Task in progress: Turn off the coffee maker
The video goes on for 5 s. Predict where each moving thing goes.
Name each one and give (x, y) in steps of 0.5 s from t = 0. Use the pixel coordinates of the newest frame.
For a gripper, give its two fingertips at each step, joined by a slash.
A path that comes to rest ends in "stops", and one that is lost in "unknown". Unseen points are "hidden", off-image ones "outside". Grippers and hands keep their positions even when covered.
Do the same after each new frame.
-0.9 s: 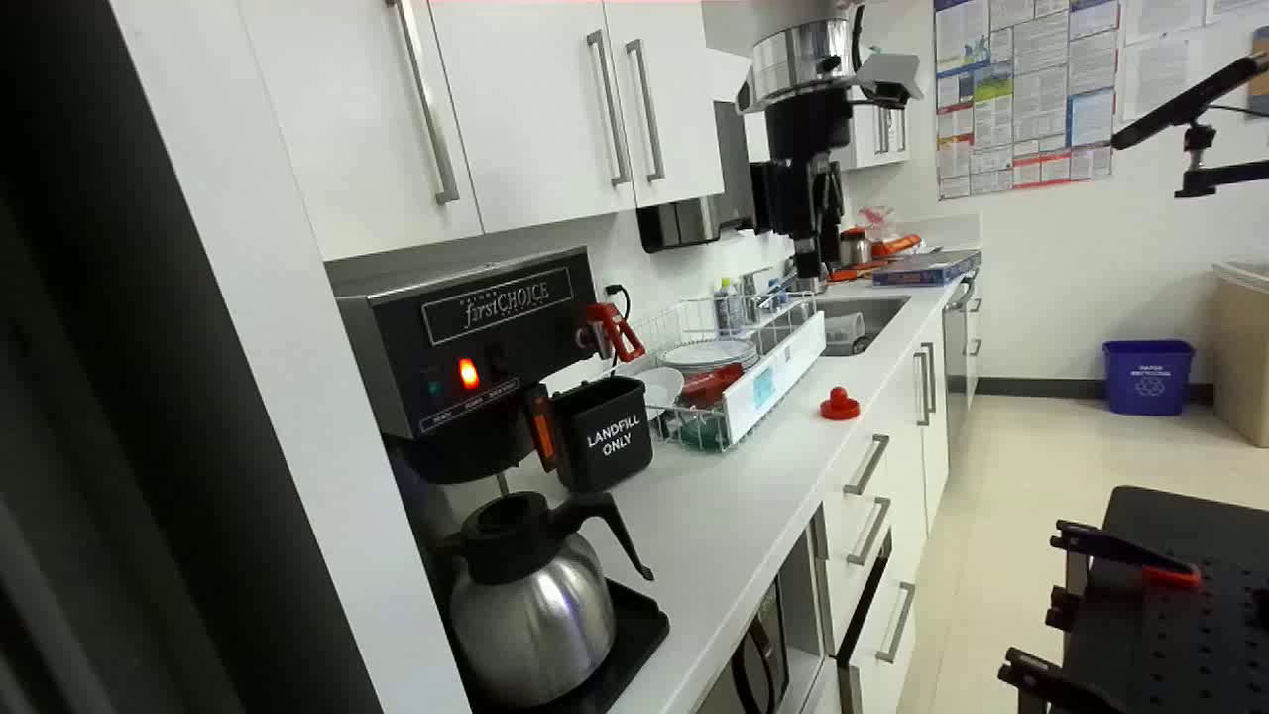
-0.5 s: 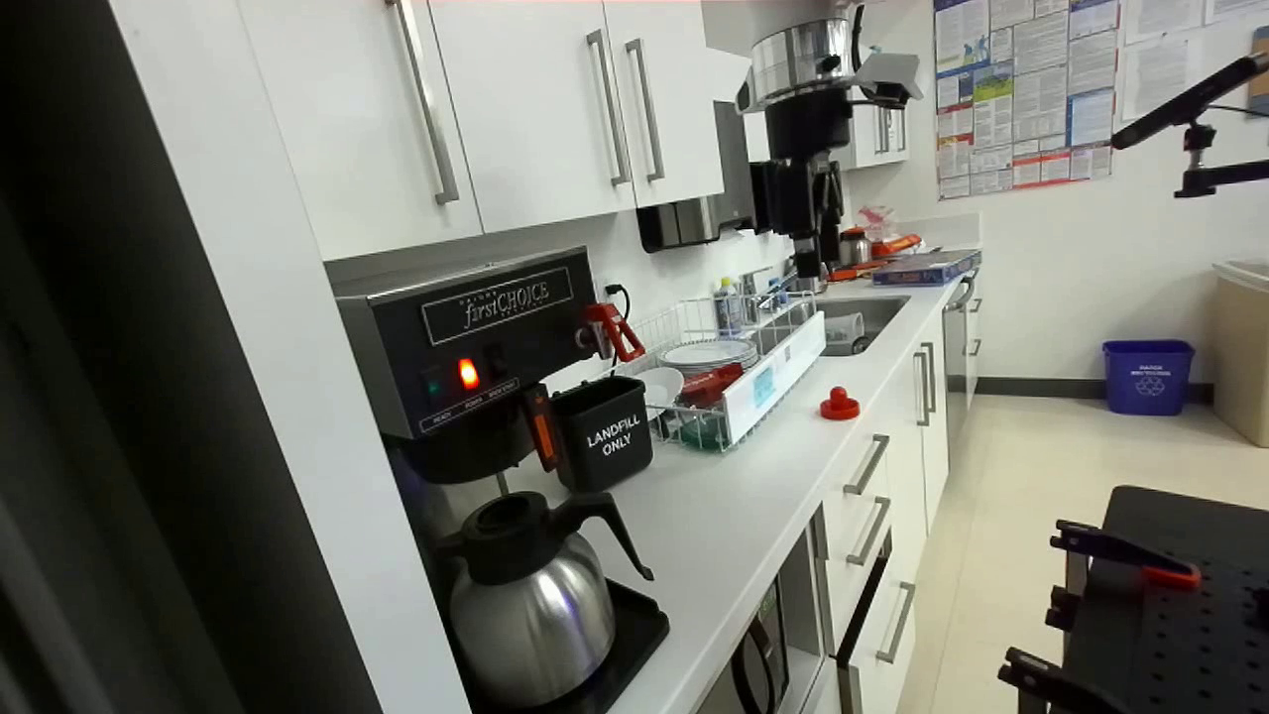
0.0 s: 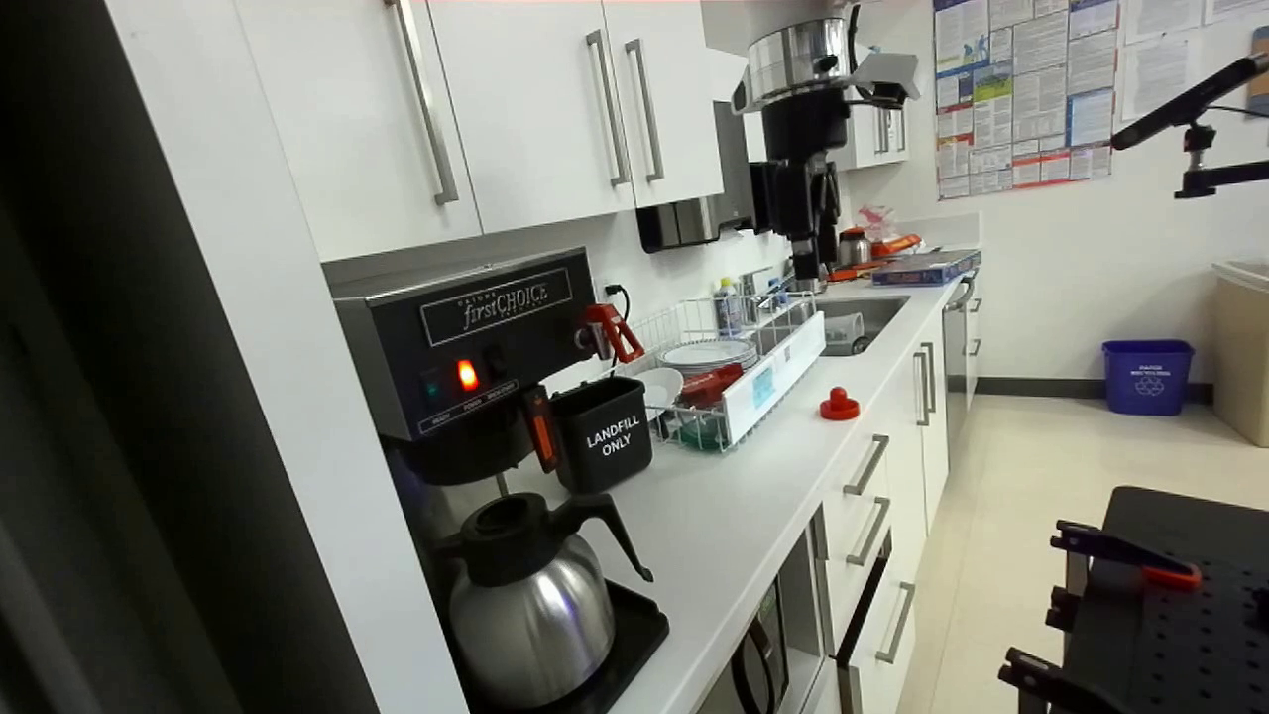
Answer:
gripper: (824, 262)/(808, 277) (801, 257)/(787, 281) (785, 243)/(775, 264) (779, 256)/(747, 284) (710, 285)/(638, 317) (702, 315)/(657, 346) (610, 359)/(603, 363) (563, 373)/(562, 373) (540, 370)/(539, 370) (516, 374)/(515, 375) (505, 377)/(505, 378)

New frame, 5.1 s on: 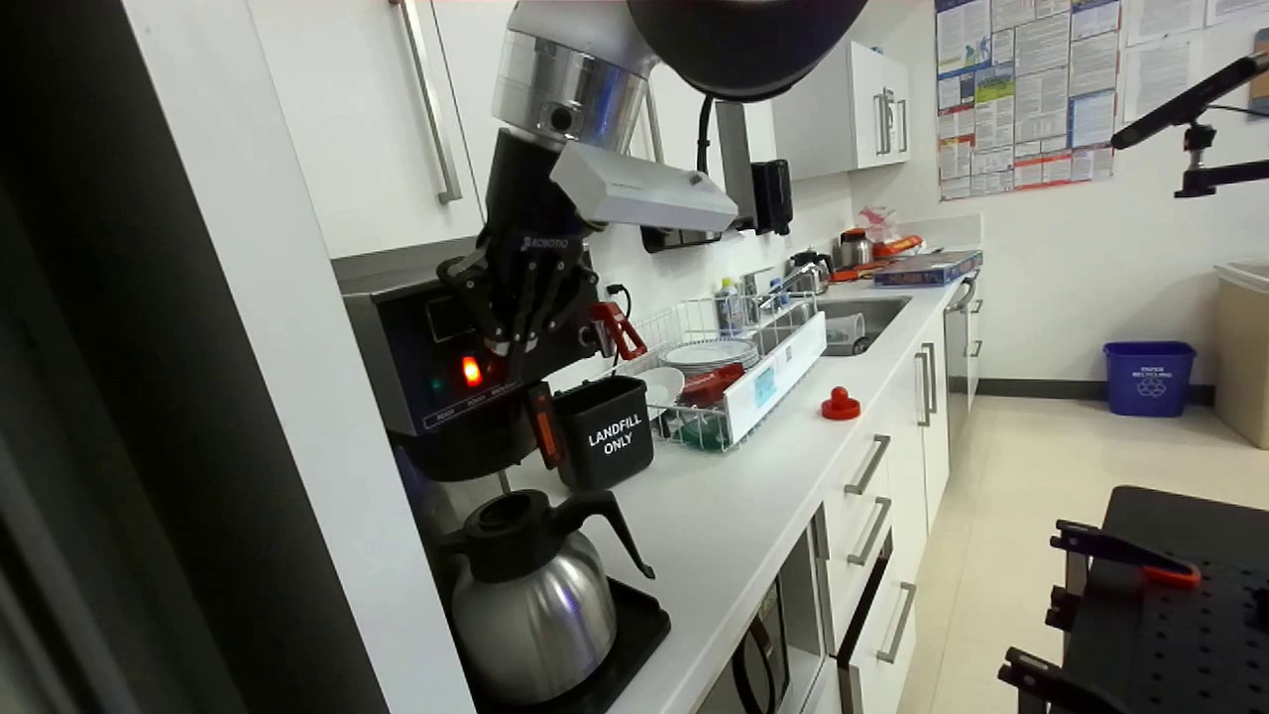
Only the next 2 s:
gripper: (504, 376)/(503, 376) (493, 374)/(492, 374) (487, 384)/(486, 384) (486, 388)/(485, 388) (494, 351)/(493, 352)

